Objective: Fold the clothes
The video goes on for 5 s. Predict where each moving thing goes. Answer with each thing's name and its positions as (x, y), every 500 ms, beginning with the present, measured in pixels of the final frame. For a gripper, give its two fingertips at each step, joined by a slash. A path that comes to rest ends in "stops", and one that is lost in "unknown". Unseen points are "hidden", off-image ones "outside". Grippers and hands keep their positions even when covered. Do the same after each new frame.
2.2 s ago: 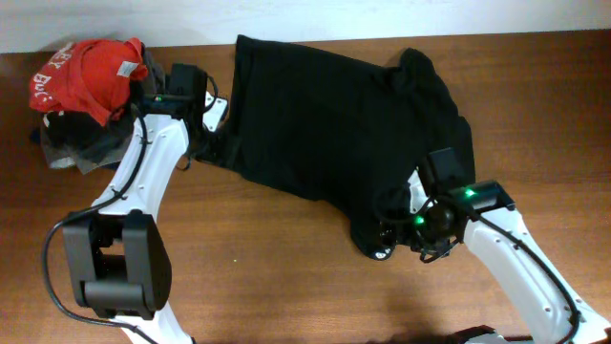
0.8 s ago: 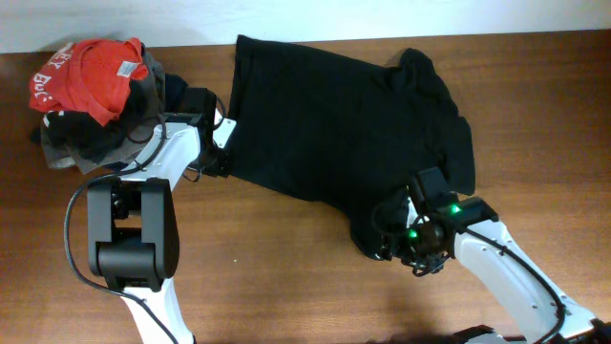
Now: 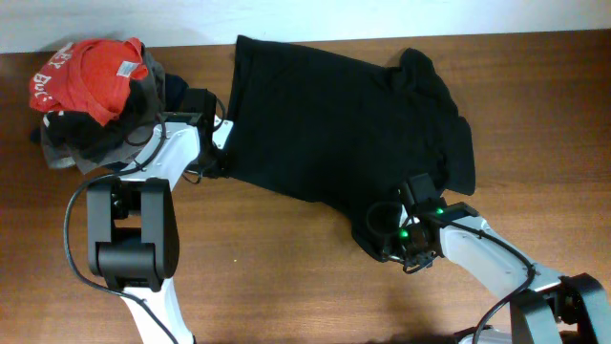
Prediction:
black t-shirt: (348, 133) (349, 139) (350, 143) (352, 147) (355, 148) (355, 149) stops
robot's left gripper: (216, 172)/(216, 172) (207, 179)/(207, 179) (207, 191)/(207, 191) (217, 196)/(217, 196) (203, 170)/(203, 170) (200, 155)/(200, 155) (209, 153)/(209, 153) (221, 138)/(221, 138) (208, 142)/(232, 145) (202, 74)/(239, 81) (217, 67)/(251, 74)
robot's right gripper: (384, 253)/(389, 255) (429, 235)/(429, 235) (463, 223)/(463, 224) (464, 228)/(464, 228) (482, 217)/(483, 218) (480, 214)/(481, 214) (473, 196)/(473, 196) (467, 184)/(467, 185) (463, 176)/(479, 184) (478, 110)/(508, 121) (448, 100)/(478, 107)

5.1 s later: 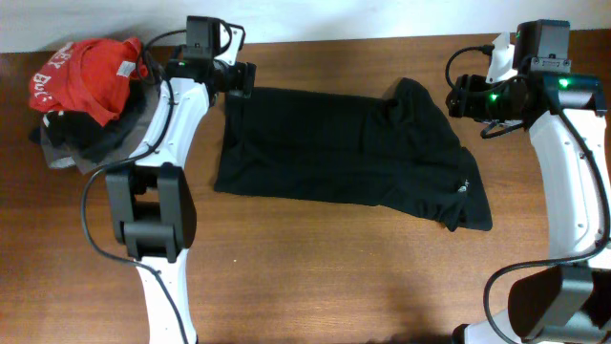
robot's left gripper: (219, 70)/(252, 77) (223, 83)/(254, 89) (232, 90)/(240, 92) (235, 93)/(235, 93) (229, 86)/(229, 86) (246, 101)/(246, 101) (245, 103)/(245, 103) (241, 101)/(241, 101) (212, 91)/(212, 91) (207, 95)/(207, 95) (210, 117)/(210, 117)
robot's right gripper: (447, 100)/(478, 107) (446, 103)/(477, 110) (447, 103)/(477, 110) (449, 101)/(475, 106) (434, 87)/(458, 92) (407, 83)/(432, 86) (407, 88)/(432, 92) (418, 89)/(419, 89) (434, 69)/(434, 69) (476, 117)/(476, 117) (478, 136)/(478, 137)

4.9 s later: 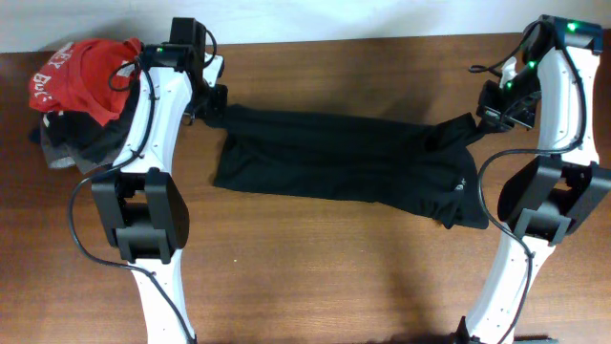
black t-shirt: (358, 162) (361, 171) (366, 172) (368, 172) (368, 172) (368, 172) (365, 171) (347, 168) (329, 162) (312, 154) (306, 150)
robot's left gripper: (209, 113)/(209, 113) (223, 126)/(224, 126) (214, 140)/(235, 144) (207, 131)/(233, 134) (230, 120)/(258, 127) (236, 137)/(261, 146) (249, 152)/(258, 154) (245, 150)/(246, 150) (217, 121)/(218, 121) (197, 106)/(199, 106) (195, 103)/(197, 103)
robot's right gripper: (479, 132)/(479, 132) (469, 166)/(470, 166) (479, 161)/(479, 161) (489, 116)/(507, 124) (465, 114)/(485, 119) (448, 113)/(467, 117) (447, 76)/(462, 78) (496, 36)/(510, 37) (450, 97)/(450, 97) (400, 156)/(400, 156) (393, 167)/(393, 167)

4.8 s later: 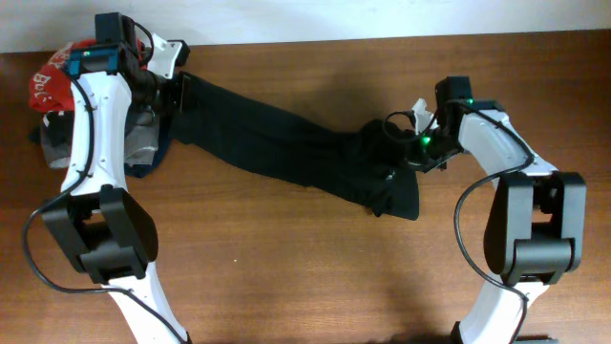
black t-shirt: (303, 149) (311, 152) (327, 157) stops
robot's left gripper: (194, 102)/(196, 102) (214, 105)/(215, 105) (266, 117)/(267, 117) (287, 133)/(307, 143) (311, 111)/(333, 124) (273, 118)/(298, 130) (275, 139)/(284, 143) (301, 153)/(308, 157) (314, 136)/(322, 141) (274, 95)/(292, 105) (225, 89)/(244, 96)
robot's right gripper: (395, 163)/(395, 163) (393, 171)/(393, 171) (392, 172)/(393, 172) (398, 162)/(398, 162) (400, 153)/(400, 153) (411, 160)/(415, 162) (413, 161)/(418, 163) (414, 160)/(420, 163) (411, 156)/(422, 161) (404, 163)/(418, 169) (403, 164)/(403, 164)

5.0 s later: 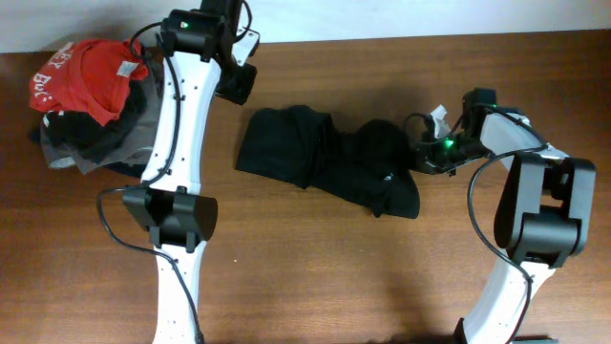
black t-shirt: (330, 159) (334, 153) (337, 147) (324, 145) (308, 149) (304, 147) stops
robot's left gripper: (225, 89)/(244, 96) (217, 90)/(236, 96) (217, 90)/(236, 96) (170, 82)/(190, 85) (138, 85)/(158, 85) (140, 84)/(160, 84) (169, 82)/(188, 84) (201, 79)/(219, 81) (196, 77)/(214, 78) (194, 85)/(218, 88) (220, 104)/(244, 111)
robot's right gripper: (403, 164)/(403, 164) (452, 161)/(452, 161) (422, 114)/(422, 114) (295, 117)/(295, 117) (253, 129)/(253, 129) (242, 117)/(278, 109) (334, 86)/(366, 86) (325, 124)/(325, 124) (279, 128)/(280, 128) (274, 112)/(295, 116) (370, 58)/(396, 72)

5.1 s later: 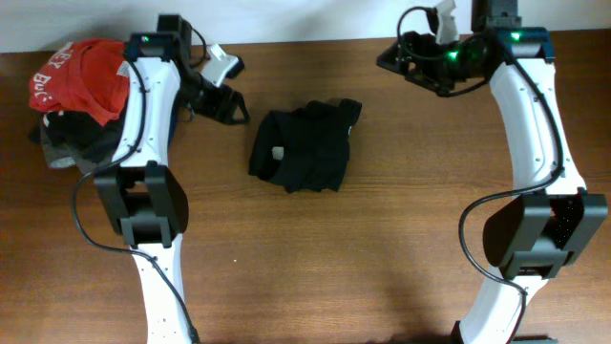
black t-shirt: (304, 147) (304, 147) (287, 121) (251, 73) (203, 37) (123, 22) (92, 45) (77, 80) (71, 90) (71, 91) (76, 98)
robot's left gripper: (227, 112)/(249, 119) (258, 130)/(276, 139) (280, 141)/(280, 141) (249, 70)/(251, 71) (175, 18)/(178, 18) outside (58, 31)/(60, 29) (45, 106)/(61, 93) (13, 101)/(53, 77) (28, 22)/(37, 20) (78, 72)/(89, 69)
robot's right gripper: (379, 63)/(406, 76) (384, 69)/(413, 80) (385, 71)/(414, 82) (385, 71)/(415, 82) (386, 77)/(417, 87) (386, 79)/(417, 88) (386, 79)/(417, 89) (386, 80)/(417, 89) (386, 80)/(418, 90) (388, 83)/(421, 92) (391, 84)/(424, 93)

